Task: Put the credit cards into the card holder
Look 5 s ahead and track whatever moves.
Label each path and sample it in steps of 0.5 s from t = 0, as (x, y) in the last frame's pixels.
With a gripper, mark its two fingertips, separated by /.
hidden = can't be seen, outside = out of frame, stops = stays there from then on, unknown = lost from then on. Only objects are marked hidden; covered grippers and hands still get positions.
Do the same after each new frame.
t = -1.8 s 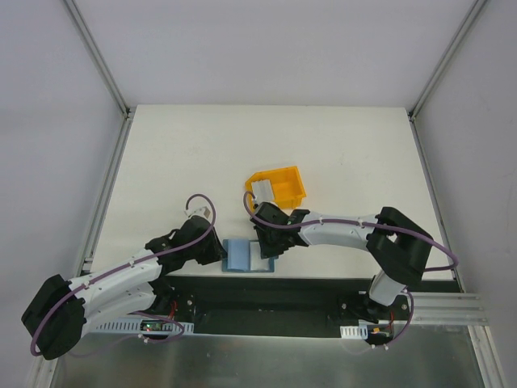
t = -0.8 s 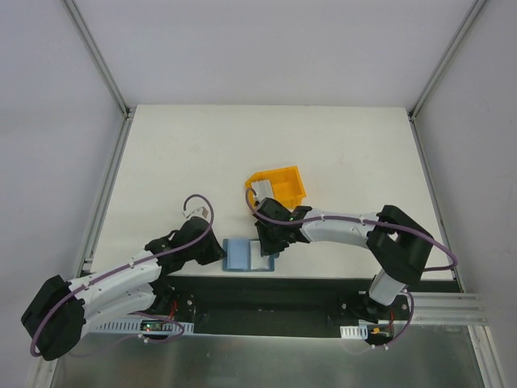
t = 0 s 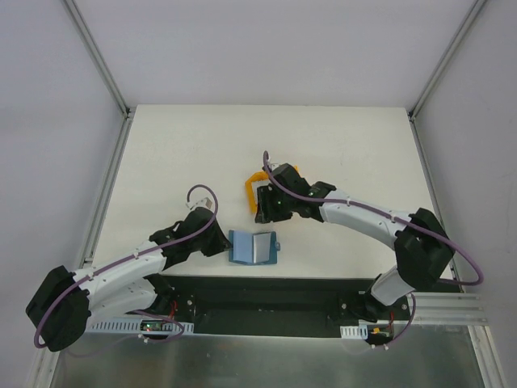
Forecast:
yellow plastic bin: (275, 189) (275, 189) (275, 189) (275, 189) (275, 190) (275, 190) (273, 191) (271, 192) (268, 193) (265, 194) (263, 194)
stack of grey cards: (263, 192) (263, 192) (263, 192) (263, 192) (263, 192) (263, 192) (260, 193) (257, 194) (255, 194) (252, 195) (250, 196)
robot's right gripper: (257, 219)/(267, 218) (269, 180)/(286, 179) (265, 186)/(283, 185) (263, 186)/(281, 186) (257, 187)/(274, 188) (257, 189)/(274, 190) (258, 192)/(271, 193) (260, 192)/(268, 192) (262, 191)/(265, 192) (265, 191)/(266, 191) (271, 189)/(271, 189)

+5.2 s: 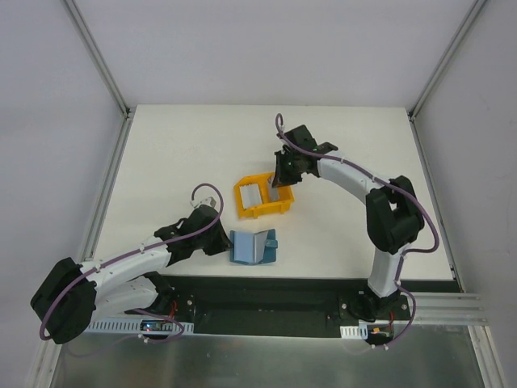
silver credit card: (272, 190) (271, 183) (255, 243) (258, 250) (257, 249) (257, 249) (255, 250) (252, 251) (249, 251) stops
robot's right gripper: (274, 185)/(274, 185) (273, 180)/(273, 180) (253, 238)/(253, 238) (261, 248)/(261, 248) (258, 245)/(258, 245) (258, 245)/(258, 245) (253, 248)/(253, 248) (255, 246)/(262, 247) (249, 248)/(256, 249) (248, 251)/(250, 251) (253, 248)/(260, 248)

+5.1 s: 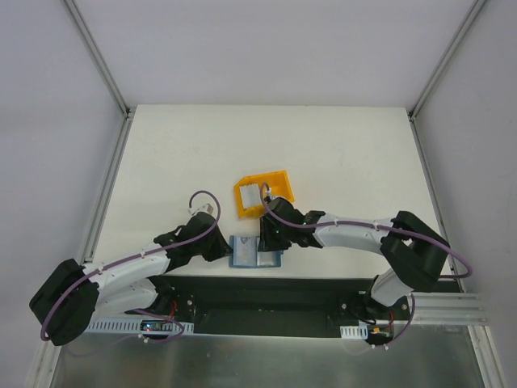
robot's left gripper: (233, 251)/(233, 251) (234, 250)/(234, 250) (233, 250)/(233, 249) (234, 249)/(234, 249) (234, 249)/(234, 249) (235, 248)/(235, 248) (241, 243)/(241, 243) (238, 247)/(239, 247) stops
robot's right gripper: (259, 249)/(266, 248) (270, 250)/(276, 249) (259, 244)/(265, 243) (261, 253)/(266, 252) (258, 250)/(263, 249) (261, 254)/(266, 253) (262, 253)/(267, 252) (261, 248)/(268, 247) (258, 248)/(267, 247) stops

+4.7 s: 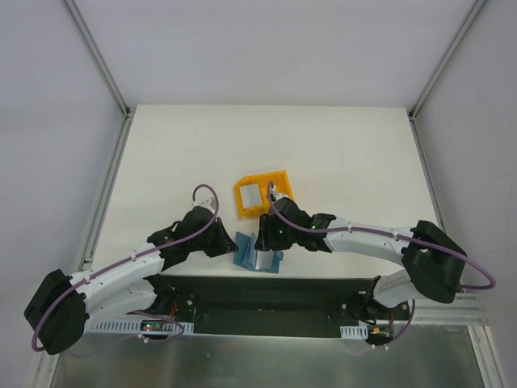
robot's left gripper: (238, 247)/(238, 247) (238, 247)/(238, 247) (238, 247)/(238, 247) (238, 246)/(238, 246) (237, 248)/(237, 248) (235, 252)/(235, 252) (235, 252)/(235, 252) (232, 255)/(232, 255) (230, 257)/(230, 257) (229, 255)/(229, 255) (227, 253)/(227, 253)
robot's right gripper: (255, 247)/(265, 246) (253, 246)/(265, 245) (237, 249)/(250, 246) (241, 251)/(252, 248) (244, 251)/(254, 249) (251, 249)/(261, 248) (261, 250)/(273, 248) (253, 254)/(266, 251) (259, 256)/(269, 254) (246, 239)/(255, 237) (256, 207)/(270, 206)

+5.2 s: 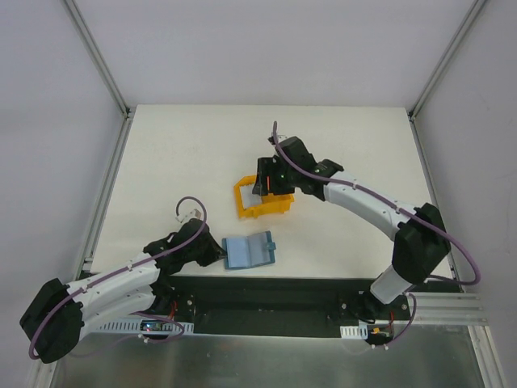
yellow plastic bin: (263, 194) (263, 194) (263, 194) (262, 195) (257, 196) (253, 196) stops
silver credit card: (257, 194) (257, 194) (257, 194) (256, 195) (253, 196) (253, 195) (261, 192) (266, 208) (257, 247) (255, 249) (254, 250)
stack of grey cards: (250, 196) (250, 196) (250, 196) (249, 196) (244, 197) (240, 198) stops
robot's right gripper: (254, 191)/(270, 190) (248, 188)/(266, 187) (245, 194)/(262, 194) (246, 193)/(259, 194) (250, 194)/(254, 194) (254, 193)/(254, 193) (263, 187)/(263, 187) (269, 205)/(269, 205) (259, 241)/(259, 241) (258, 245)/(258, 245) (256, 246)/(256, 246)

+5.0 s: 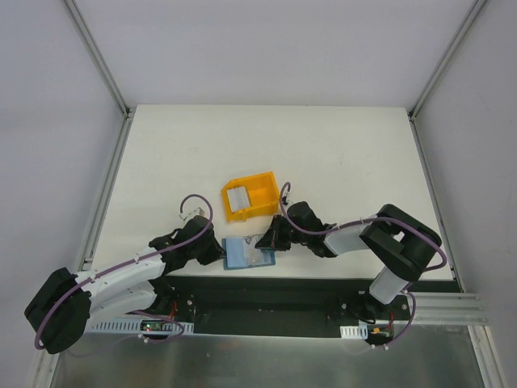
silver credit card: (254, 250) (254, 250) (254, 249) (253, 248) (253, 248) (251, 250) (246, 252) (245, 252) (240, 253) stops
robot's right gripper: (256, 246)/(256, 246) (257, 244)/(257, 244) (258, 243)/(258, 243) (256, 244)/(256, 244) (256, 246)/(256, 246) (254, 247)/(254, 247) (248, 248)/(250, 248) (246, 248)/(253, 249) (243, 250)/(247, 250) (247, 250)/(253, 250) (236, 248)/(247, 246)

